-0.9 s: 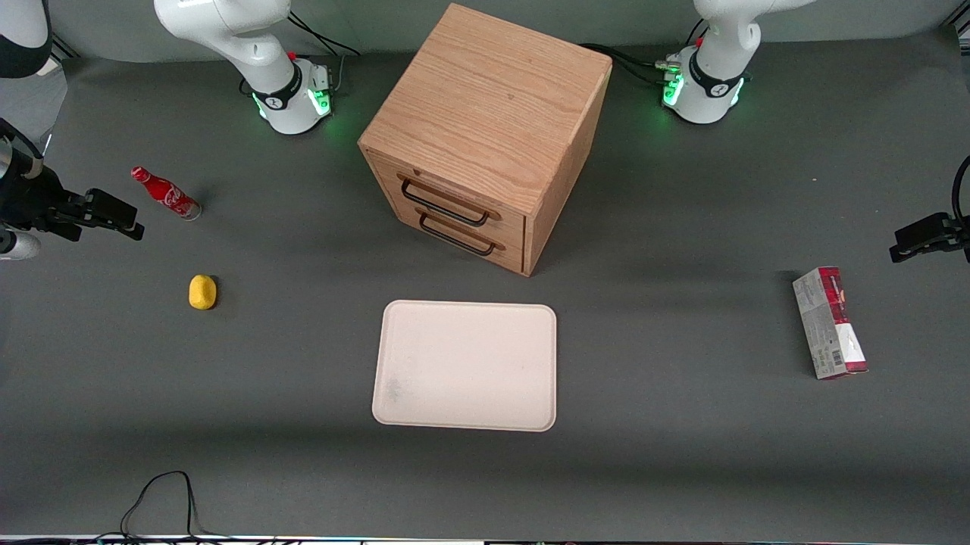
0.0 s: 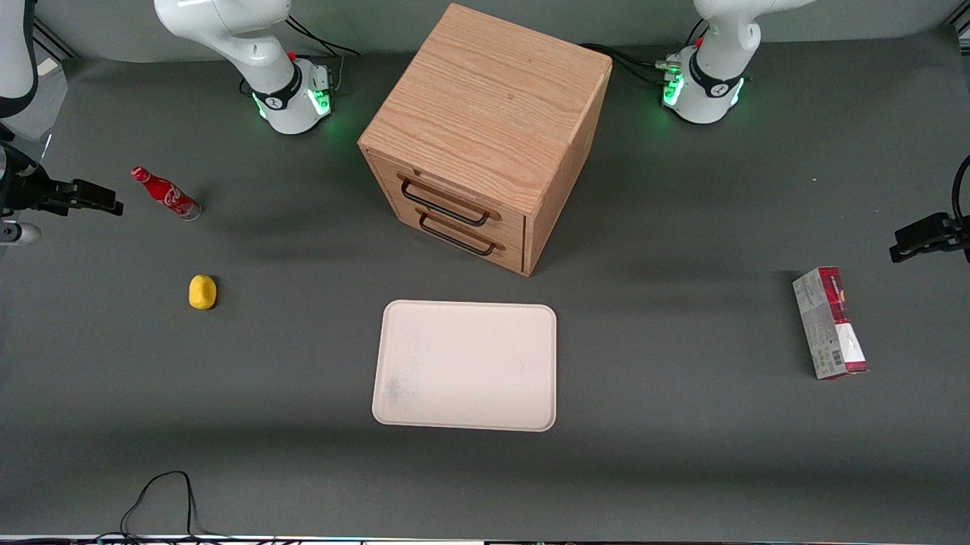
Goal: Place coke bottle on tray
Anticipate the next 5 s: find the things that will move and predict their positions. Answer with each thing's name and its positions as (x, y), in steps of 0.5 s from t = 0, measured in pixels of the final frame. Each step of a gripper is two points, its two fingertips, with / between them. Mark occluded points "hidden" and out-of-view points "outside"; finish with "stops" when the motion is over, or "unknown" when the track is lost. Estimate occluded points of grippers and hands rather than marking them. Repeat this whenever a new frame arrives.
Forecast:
red coke bottle: (168, 194) (168, 194) (168, 194) (168, 194) (168, 194) (168, 194) (165, 202) (134, 217) (128, 241) (172, 270) (306, 321)
gripper: (71, 212)/(121, 211) (85, 191)/(127, 188) (113, 192)/(152, 189) (119, 185)/(157, 183) (124, 182)/(160, 179) (141, 183)/(153, 182) (137, 188)/(151, 187) (97, 199)/(114, 199) (83, 226)/(103, 224) (124, 250)/(145, 248) (276, 303)/(296, 301)

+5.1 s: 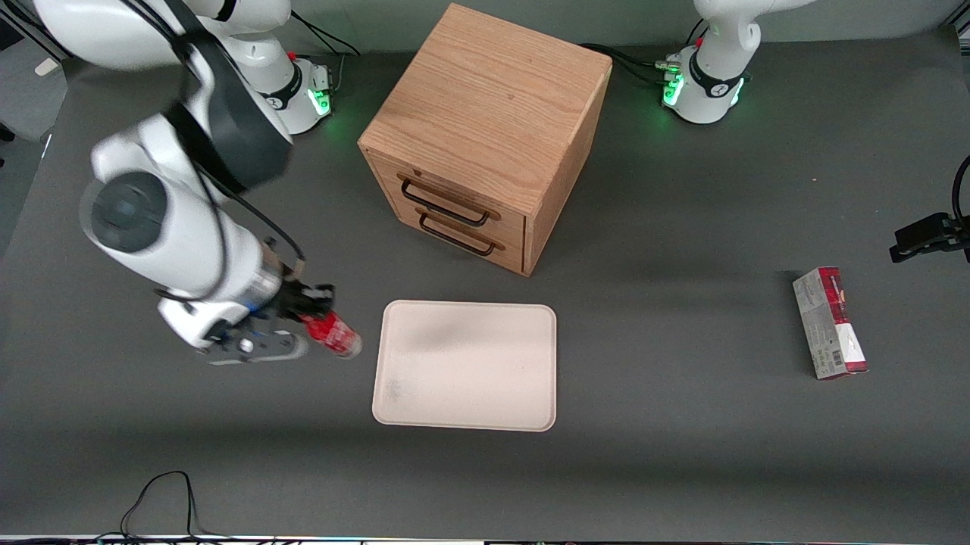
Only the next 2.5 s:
red coke bottle: (332, 332) (393, 377) (397, 388) stops
gripper: (305, 317)/(324, 315) (371, 363)/(387, 362) (374, 376)/(395, 374) (355, 382)/(402, 380) (264, 350)/(315, 344) (129, 254)/(184, 250)

